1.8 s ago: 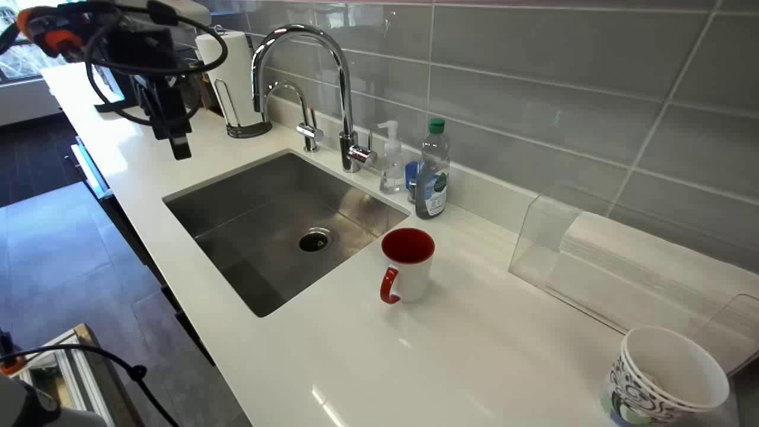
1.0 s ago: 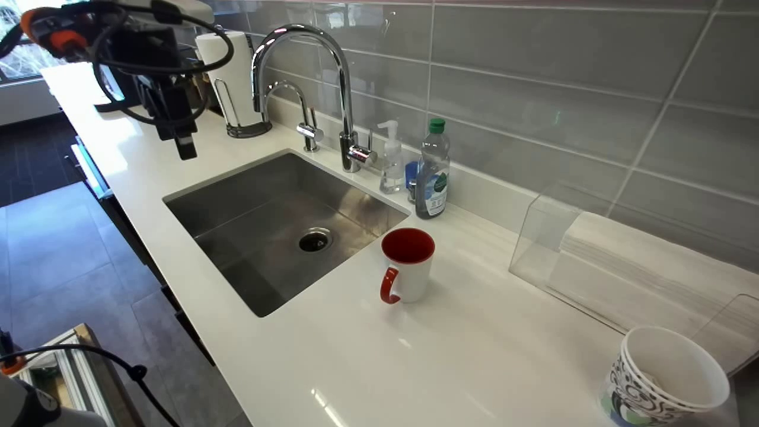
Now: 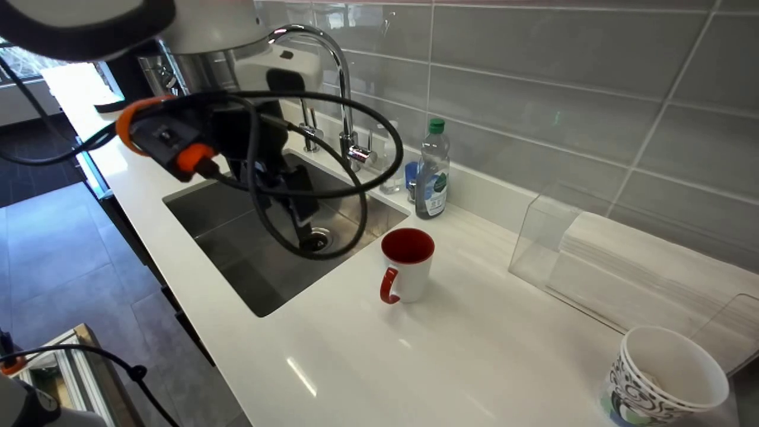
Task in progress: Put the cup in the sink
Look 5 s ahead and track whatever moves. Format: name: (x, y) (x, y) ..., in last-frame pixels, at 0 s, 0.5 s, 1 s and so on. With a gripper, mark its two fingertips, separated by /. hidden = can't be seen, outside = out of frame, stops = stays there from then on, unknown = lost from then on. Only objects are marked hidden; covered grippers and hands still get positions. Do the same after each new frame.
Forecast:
gripper: (304, 235)/(268, 210) (312, 245)/(275, 221) (349, 262)/(303, 243) (380, 303)/(330, 283) (398, 298)/(349, 281) (413, 305)/(365, 286) (417, 304)/(372, 286) (407, 300)/(381, 288) (403, 299)/(384, 291) (402, 301)/(384, 293) (396, 304)/(380, 297)

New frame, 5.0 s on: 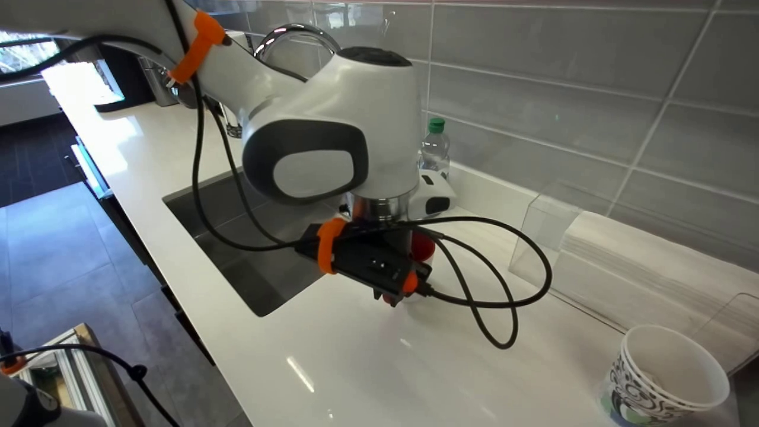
white mug with red handle and interior: (407, 266) (407, 266) (408, 264) (399, 249) (390, 234) (319, 210) (295, 207) (286, 205) (276, 209) (269, 218) (277, 230)
gripper: (396, 304)/(380, 297) (394, 302)/(383, 298) (394, 301)/(384, 297) (408, 291)/(398, 287) (388, 272)/(378, 270) (315, 243)/(304, 244) (298, 241)/(287, 242) (296, 242)/(285, 243) (274, 209)/(266, 211) (287, 228)/(281, 231) (299, 238)/(294, 241)

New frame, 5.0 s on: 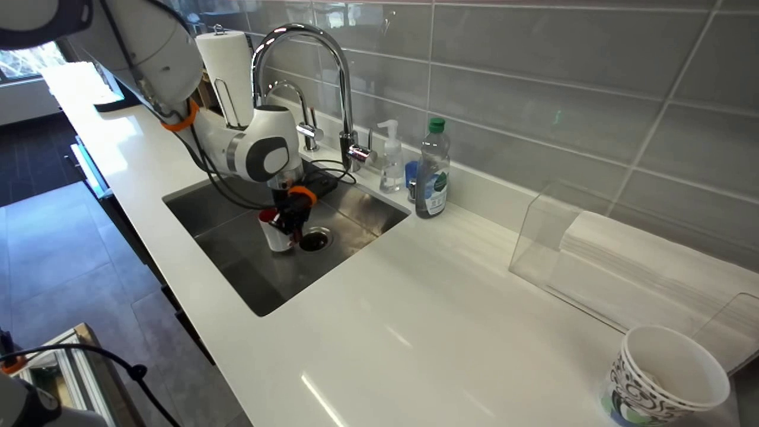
gripper: (299, 238)/(294, 241) (304, 238)/(300, 241) (300, 237)/(295, 240) (299, 238)/(293, 241) (299, 238)/(293, 240) (299, 238)/(293, 240) (304, 232)/(284, 241) (307, 227)/(279, 238) (314, 214)/(281, 221) (311, 193)/(274, 196) (299, 166)/(261, 168)

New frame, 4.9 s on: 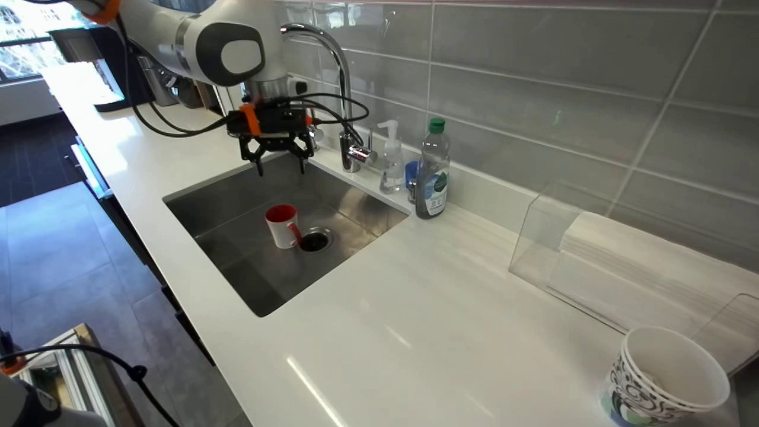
gripper: (303, 173)/(265, 176) (292, 139)/(252, 141) (291, 136)/(251, 137) (269, 126)/(231, 120) (255, 103)/(228, 94) (256, 92)/(241, 85) (264, 90)/(249, 84) (272, 95)/(257, 90) stops

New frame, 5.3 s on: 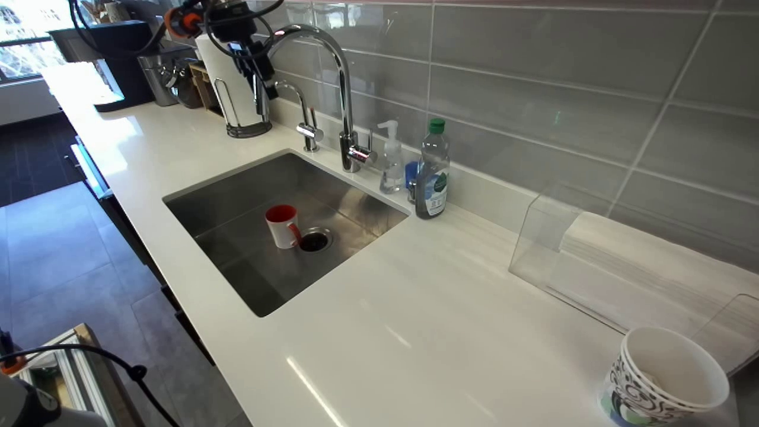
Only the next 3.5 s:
gripper: (275, 97)/(261, 93) (275, 97)/(261, 93) (268, 91)/(253, 88) (232, 88)/(215, 85) (237, 56)/(214, 70) (284, 89)/(252, 97) stops

